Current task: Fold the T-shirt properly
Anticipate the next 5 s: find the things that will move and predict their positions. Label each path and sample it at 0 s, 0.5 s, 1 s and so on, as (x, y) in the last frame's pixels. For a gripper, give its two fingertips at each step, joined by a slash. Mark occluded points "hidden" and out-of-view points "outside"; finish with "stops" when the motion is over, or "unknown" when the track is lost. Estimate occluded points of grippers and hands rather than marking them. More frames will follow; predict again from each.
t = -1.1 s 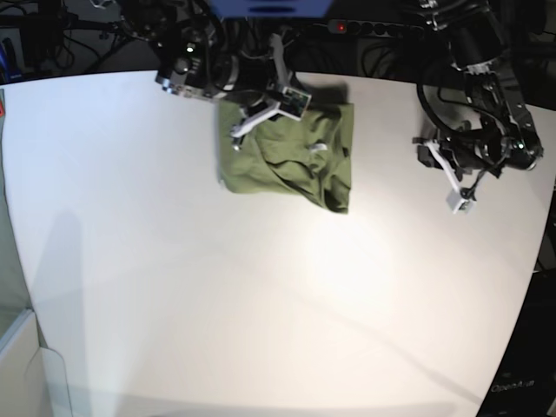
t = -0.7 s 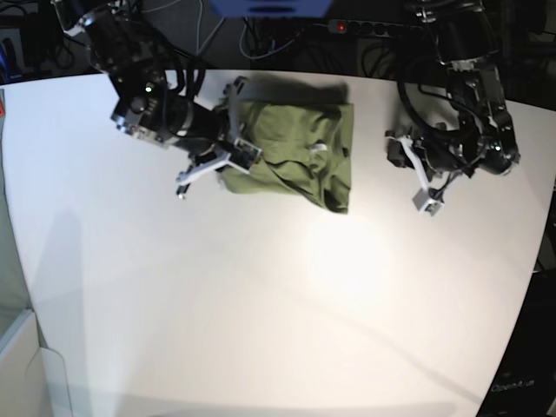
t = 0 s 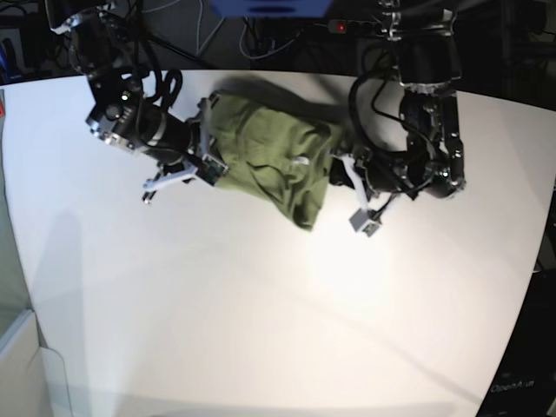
olive green T-shirt: (270, 155) (259, 157) (257, 157) (257, 158) (257, 162) (248, 176) stops
robot's left gripper: (337, 169)/(335, 168) (305, 222)/(303, 221) (390, 182)/(387, 181) (334, 140)/(331, 138) (327, 153)/(325, 151) (284, 201)/(282, 200) (355, 204)/(353, 203) (378, 173)/(376, 173) stops
robot's right gripper: (225, 177)/(225, 177) (211, 157)/(210, 158) (202, 170)/(202, 171) (193, 174)/(193, 174) (202, 161)/(201, 161) (219, 140)/(219, 141) (190, 168)/(190, 169) (222, 216)/(221, 217) (244, 239)/(244, 240) (266, 235)/(265, 236) (268, 233)/(267, 233)

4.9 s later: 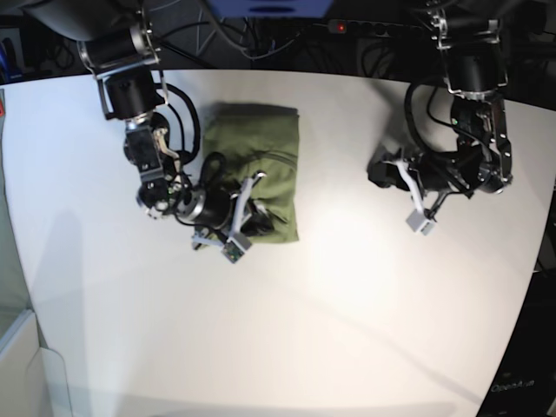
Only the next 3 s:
robot's left gripper: (378, 171)/(376, 171) (378, 172)/(376, 171) (437, 169)/(435, 168) (535, 139)/(532, 138) (469, 46)/(466, 44) (358, 17)/(356, 17) (347, 31)/(345, 31)
robot's right gripper: (268, 233)/(267, 233) (251, 239)/(250, 240) (198, 215)/(197, 216) (131, 120)/(130, 121) (104, 46)/(104, 46) (164, 11)/(164, 11) (167, 22)/(166, 22)

